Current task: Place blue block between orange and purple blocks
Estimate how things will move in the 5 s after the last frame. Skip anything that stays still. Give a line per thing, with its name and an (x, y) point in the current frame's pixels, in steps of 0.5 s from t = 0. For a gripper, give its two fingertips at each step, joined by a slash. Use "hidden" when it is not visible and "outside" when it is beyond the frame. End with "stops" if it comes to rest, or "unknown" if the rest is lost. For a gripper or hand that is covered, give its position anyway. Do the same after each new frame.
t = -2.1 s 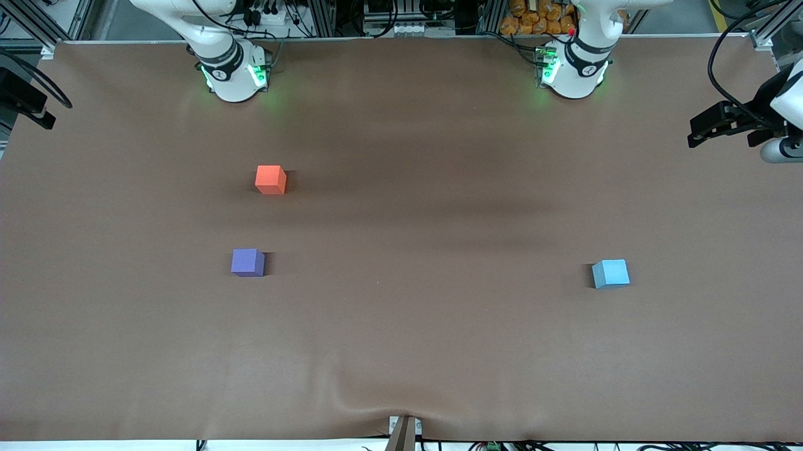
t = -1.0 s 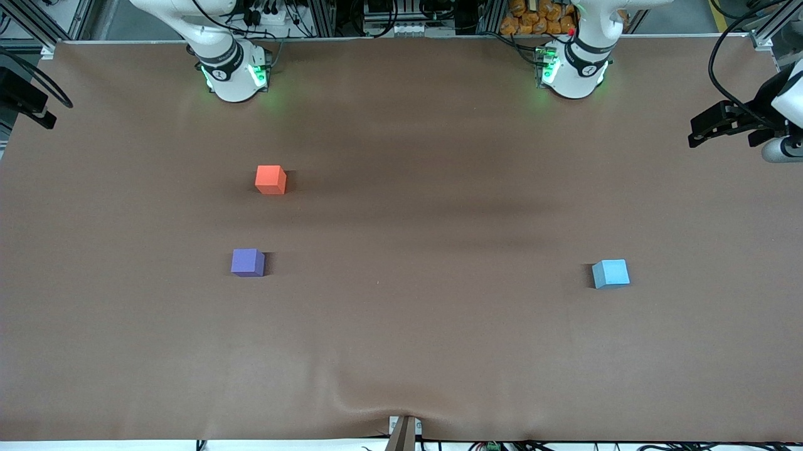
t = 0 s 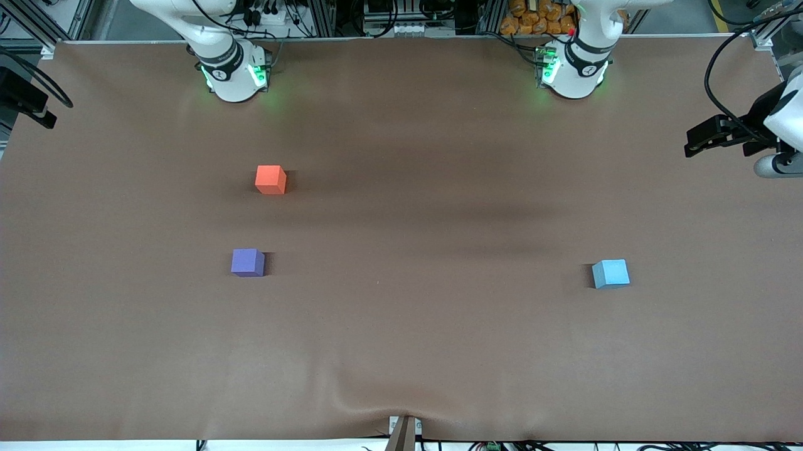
light blue block: (611, 273) (611, 273) (611, 273) (611, 273) (611, 273) (613, 277) (593, 268) (527, 245) (440, 220) (403, 208) (402, 206)
robot's left gripper: (688, 152)/(742, 151) (670, 180)/(720, 179) (633, 234)/(675, 233) (607, 267)/(643, 266) (596, 276)/(629, 274) (596, 275)/(621, 274) (602, 274)/(624, 273) (490, 233)/(511, 231) (404, 206)/(422, 205) (381, 203)/(410, 204) (400, 209)/(440, 206)
robot's right gripper: outside/(52, 123) outside/(52, 123) outside/(51, 123) outside/(51, 123) outside/(52, 122) outside/(52, 122) outside/(52, 122) outside/(52, 122) outside/(52, 123) (52, 157)/(105, 158) (81, 182)/(130, 181)

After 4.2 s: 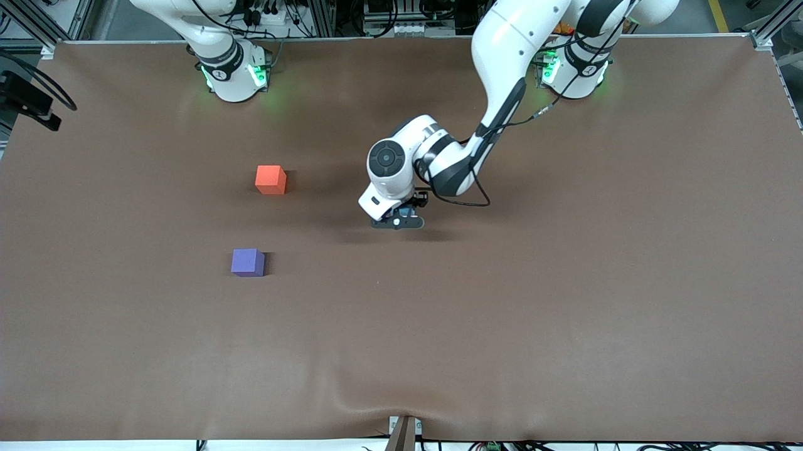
light blue block: (403, 209) (402, 207) (402, 206) (401, 204) (401, 204) (401, 204) (401, 204) (401, 204) (383, 211) (292, 215) (253, 215)
robot's left gripper: (392, 205)/(411, 204) (376, 205)/(411, 205) (443, 218)/(486, 212) (534, 231)/(580, 220) (660, 192)/(713, 190) (681, 138)/(736, 141) (658, 137)/(713, 142) (666, 140)/(721, 145) (666, 145)/(720, 149) stops
robot's right gripper: outside/(57, 126) (74, 180)/(123, 180) (119, 181)/(166, 178) (255, 179)/(295, 181) (345, 198)/(382, 195) (372, 206)/(406, 205) (380, 205)/(413, 206) (382, 205)/(413, 206) (384, 207)/(403, 209) (280, 210)/(301, 212) (230, 215)/(249, 215)

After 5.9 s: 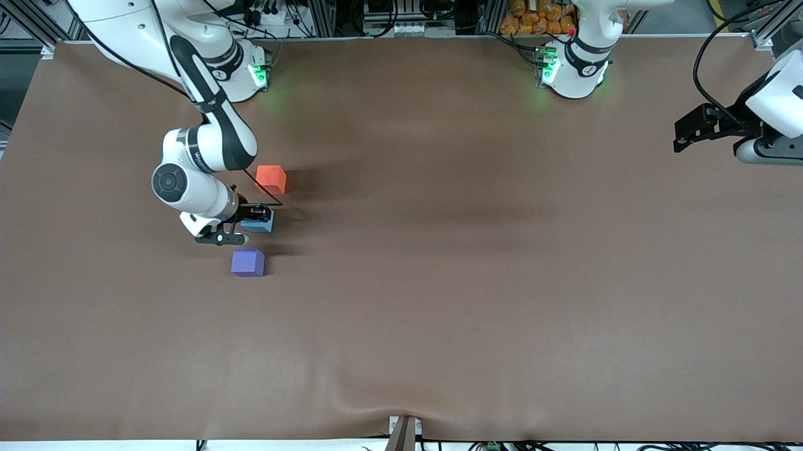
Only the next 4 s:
robot's right gripper: (247, 218)/(264, 219) (252, 218)/(269, 218) (242, 218)/(273, 219) (195, 227)/(234, 224) (99, 206)/(147, 198) (47, 174)/(102, 165) (51, 137)/(106, 130) (26, 143)/(84, 131) (28, 144)/(85, 131)

